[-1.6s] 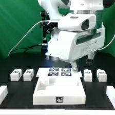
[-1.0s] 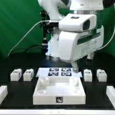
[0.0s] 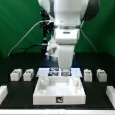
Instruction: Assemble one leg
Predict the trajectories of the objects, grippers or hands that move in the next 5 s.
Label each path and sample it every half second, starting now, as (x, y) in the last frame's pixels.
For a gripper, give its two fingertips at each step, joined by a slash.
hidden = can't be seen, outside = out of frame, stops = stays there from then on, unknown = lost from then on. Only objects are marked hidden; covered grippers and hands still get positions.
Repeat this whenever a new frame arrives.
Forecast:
white square tabletop: (59, 90) (59, 90) (59, 91) (59, 91) (58, 92) (71, 95) (83, 98) (86, 99) stops
gripper: (67, 75)/(67, 68) (58, 85)/(58, 78) (58, 83)/(58, 80) (58, 82)/(58, 81) (58, 82)/(58, 81) (73, 87)/(72, 87) (80, 90)/(80, 89) (81, 90)/(81, 89) (82, 93)/(80, 86) (82, 94)/(80, 85) (80, 89)/(80, 81)

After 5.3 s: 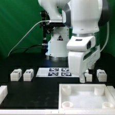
white table leg with tags: (102, 75) (102, 75) (102, 75) (102, 75) (102, 75) (102, 75) (103, 75) (104, 75) (103, 67) (104, 60) (107, 60)
gripper: (84, 81)/(91, 75) (95, 77)/(109, 73) (96, 75)/(112, 72) (99, 73)/(114, 70) (98, 75)/(114, 73) (98, 75)/(114, 75) (102, 75)/(109, 75) (102, 75)/(109, 75) (102, 67)/(110, 66) (101, 52)/(110, 51) (101, 51)/(110, 50)

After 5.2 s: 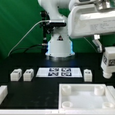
white table leg with tags: (109, 62) (108, 72) (107, 83) (107, 88) (109, 91) (110, 94) stops
gripper: (104, 51)/(114, 50) (103, 55)/(113, 54) (99, 75)/(109, 74) (102, 78)/(112, 77) (102, 81)/(112, 80) (103, 84)/(114, 83) (97, 85)/outside (97, 85)/outside (94, 87)/outside (102, 87)/outside (107, 86)/outside

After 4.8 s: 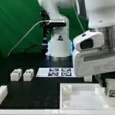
white square tabletop: (87, 98) (85, 98) (84, 98) (86, 97) (85, 98) (85, 98) (85, 98) (86, 99) (87, 99) stops
white table leg with tags: (111, 93) (108, 94) (106, 94) (106, 94) (107, 94) (107, 94) (107, 94) (108, 94) (109, 94) (110, 95) (110, 95)
gripper: (104, 87)/outside (107, 86)/outside (102, 87)/(114, 86) (105, 86)/(113, 88) (106, 86)/(111, 89) (105, 84)/outside (97, 88)/outside (100, 91)/outside (101, 90)/(112, 90) (106, 87)/(111, 90) (103, 86)/(113, 91)

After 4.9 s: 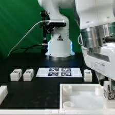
white square tabletop: (87, 99) (87, 99) (87, 99) (87, 99) (87, 99) (87, 99) (87, 99) (87, 99) (87, 99) (87, 99) (86, 95)
gripper: (105, 87)/(111, 90) (97, 86)/outside (97, 90)/outside (104, 88)/outside (111, 88)/(114, 93) (109, 87)/outside (100, 88)/outside (99, 90)/outside (106, 89)/outside (110, 88)/outside (113, 88)/(113, 93)

